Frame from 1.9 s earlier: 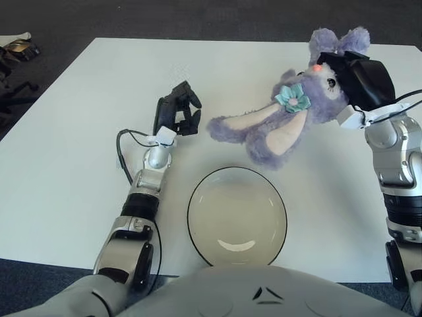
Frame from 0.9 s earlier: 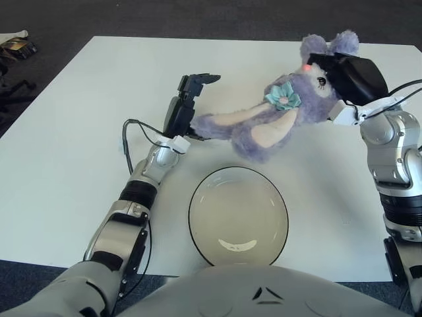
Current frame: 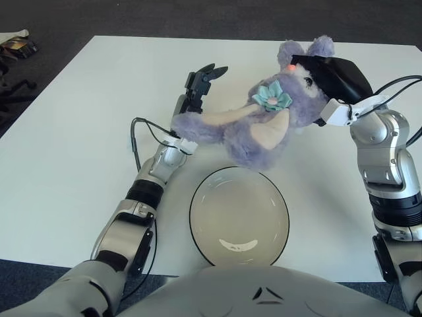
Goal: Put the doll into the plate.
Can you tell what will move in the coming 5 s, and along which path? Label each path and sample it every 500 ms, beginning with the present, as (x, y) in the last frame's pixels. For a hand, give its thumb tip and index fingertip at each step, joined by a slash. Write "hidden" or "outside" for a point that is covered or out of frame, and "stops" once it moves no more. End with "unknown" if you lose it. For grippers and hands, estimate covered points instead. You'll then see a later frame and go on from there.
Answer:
purple plush rabbit doll: (271, 105) (264, 108) (261, 106) (260, 101) (259, 98) (258, 99) (257, 101) (262, 98) (295, 111) (292, 110) (286, 111)
left robot hand: (224, 133)/(228, 67) (228, 129)/(237, 61) (235, 120)/(243, 53) (244, 109)/(252, 44) (251, 107)/(261, 43) (257, 106)/(272, 41) (263, 105)/(282, 38) (272, 108)/(295, 41) (274, 112)/(312, 67) (272, 111)/(303, 81) (271, 112)/(300, 86)
right robot hand: (305, 113)/(291, 61) (299, 115)/(284, 63) (294, 113)/(280, 61) (292, 111)/(279, 58) (291, 110)/(279, 57) (290, 110)/(278, 55) (289, 109)/(277, 54) (292, 112)/(282, 59) (294, 110)/(281, 63) stops

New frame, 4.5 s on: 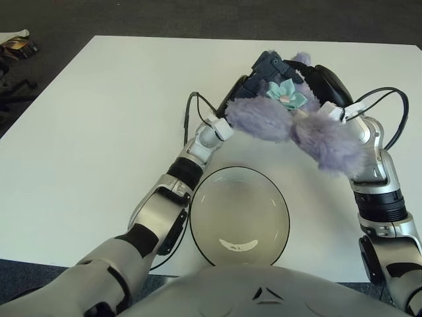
purple plush rabbit doll: (292, 110) (286, 111) (280, 112) (273, 110) (267, 102) (263, 95) (254, 81) (251, 71) (252, 66) (261, 64) (275, 72)
left robot hand: (272, 111)/(303, 81) (271, 112)/(300, 86) (270, 114)/(298, 91) (267, 114)/(293, 93) (260, 110)/(288, 86) (256, 106)/(279, 79) (253, 100)/(265, 66) (250, 92)/(257, 59) (248, 87)/(252, 55) (243, 83)/(248, 55) (236, 76)/(246, 58)
right robot hand: (293, 111)/(281, 64) (295, 112)/(283, 64) (297, 114)/(285, 63) (297, 114)/(286, 63) (299, 115)/(285, 65) (302, 114)/(289, 65) (295, 103)/(298, 64) (307, 101)/(307, 54) (313, 99)/(313, 49) (317, 101)/(318, 51) (319, 105)/(319, 59)

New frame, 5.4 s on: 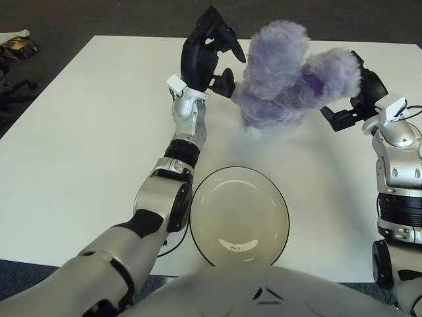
purple plush rabbit doll: (286, 81) (297, 121) (303, 151) (299, 154) stops
left robot hand: (229, 68)/(245, 62) (230, 71)/(245, 65) (230, 72)/(243, 66) (227, 72)/(238, 67) (228, 75)/(239, 72) (228, 78)/(241, 76) (228, 77)/(241, 76) (228, 74)/(243, 74) (228, 71)/(245, 72) (236, 74)/(251, 69) (247, 79)/(258, 66)
right robot hand: (320, 108)/(319, 65) (317, 107)/(313, 68) (316, 107)/(311, 70) (322, 109)/(318, 73) (326, 112)/(323, 76) (328, 111)/(325, 74) (327, 110)/(324, 76) (322, 112)/(320, 82) (317, 113)/(316, 88) (318, 120)/(318, 92) (319, 128)/(322, 96)

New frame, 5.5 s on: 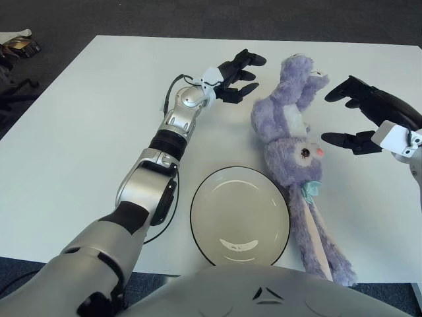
purple plush rabbit doll: (296, 153) (296, 153) (296, 153) (298, 153) (302, 155) (304, 157) (305, 158) (301, 163) (303, 166) (301, 165) (300, 163)
left robot hand: (258, 84)/(266, 62) (268, 85)/(275, 66) (278, 86)/(284, 70) (288, 83)/(289, 69) (299, 84)/(299, 69) (306, 88)/(303, 69) (311, 93)/(306, 69) (304, 112)/(303, 62) (302, 115)/(307, 66) (300, 114)/(307, 66) (298, 112)/(304, 64)
right robot hand: (321, 137)/(325, 99) (333, 141)/(337, 106) (345, 146)/(348, 112) (351, 150)/(356, 117) (351, 155)/(356, 122) (350, 155)/(356, 124) (349, 155)/(356, 125) (349, 157)/(357, 129) (348, 155)/(357, 129) (347, 157)/(355, 130) (345, 158)/(352, 132)

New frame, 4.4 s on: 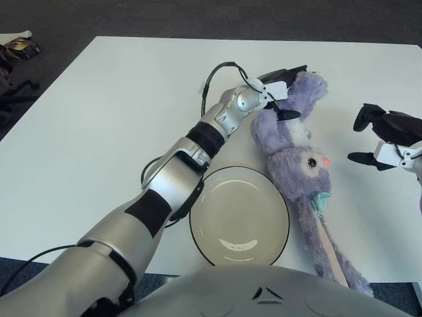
purple plush rabbit doll: (301, 165) (300, 163) (294, 157) (290, 148) (283, 135) (273, 118) (262, 103) (258, 100) (255, 98) (256, 99) (259, 101)
left robot hand: (301, 115)/(307, 66) (298, 113)/(305, 65) (291, 102)/(292, 59) (281, 90)/(277, 52) (268, 81)/(259, 46) (253, 72)/(237, 40) (238, 64)/(216, 34) (234, 65)/(211, 33) (232, 64)/(208, 32) (235, 64)/(211, 32) (243, 63)/(225, 35)

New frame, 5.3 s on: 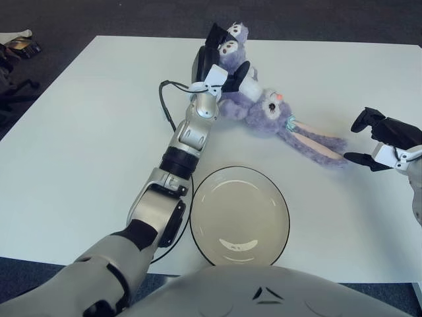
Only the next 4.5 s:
left robot hand: (249, 61)/(235, 38) (251, 59)/(239, 29) (246, 56)/(233, 22) (229, 45)/(214, 11) (223, 43)/(206, 11) (207, 43)/(189, 14) (199, 42)/(181, 11) (196, 43)/(180, 13) (193, 46)/(177, 20) (189, 49)/(175, 26)
right robot hand: (343, 155)/(352, 131) (342, 156)/(350, 129) (342, 154)/(349, 126) (331, 137)/(339, 104) (307, 105)/(320, 65) (294, 94)/(305, 56) (281, 97)/(287, 62) (273, 101)/(275, 71) (268, 104)/(269, 76) (263, 106)/(262, 82)

